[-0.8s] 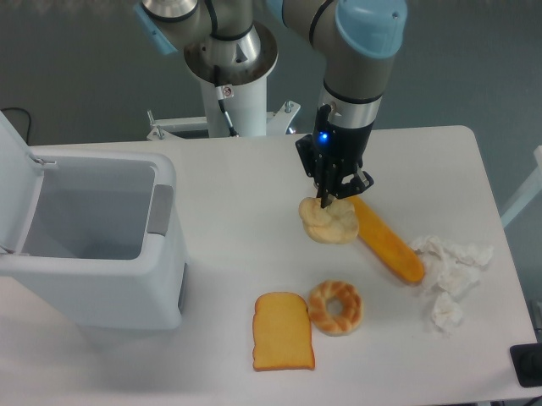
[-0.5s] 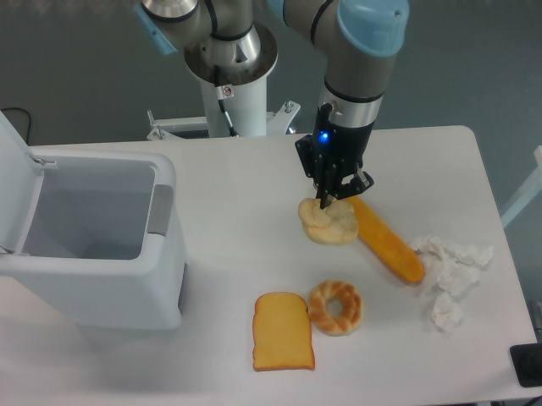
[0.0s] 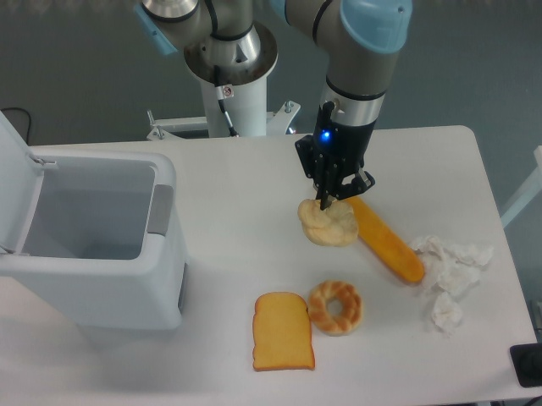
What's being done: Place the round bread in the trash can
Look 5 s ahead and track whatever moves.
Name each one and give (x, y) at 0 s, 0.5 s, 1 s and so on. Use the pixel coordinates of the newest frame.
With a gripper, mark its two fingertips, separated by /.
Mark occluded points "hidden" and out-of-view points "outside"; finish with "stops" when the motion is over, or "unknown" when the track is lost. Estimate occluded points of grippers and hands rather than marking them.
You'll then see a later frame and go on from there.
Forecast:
round pale bread roll: (328, 222) (326, 224) (318, 229) (286, 227) (243, 220) (181, 211) (116, 205) (93, 198) (89, 200) (86, 205) hidden
gripper: (315, 215)/(314, 215) (313, 217)/(312, 217) (304, 222)/(303, 222) (282, 226)/(280, 226) (233, 216)/(231, 216) (162, 206)/(161, 205) (94, 200)/(91, 198) (74, 192)/(70, 189) (73, 196)/(66, 191) (71, 202)/(57, 192) (78, 207)/(51, 187)

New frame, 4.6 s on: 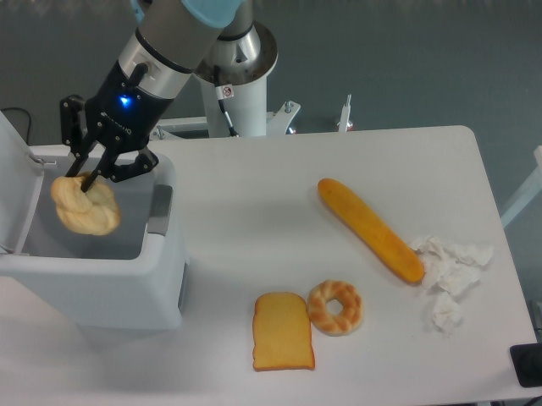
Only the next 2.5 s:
gripper: (72, 203)/(56, 191) (78, 207)/(51, 187) (78, 206)/(51, 187) (78, 206)/(51, 186) (89, 221)/(48, 190) (125, 228)/(69, 186)

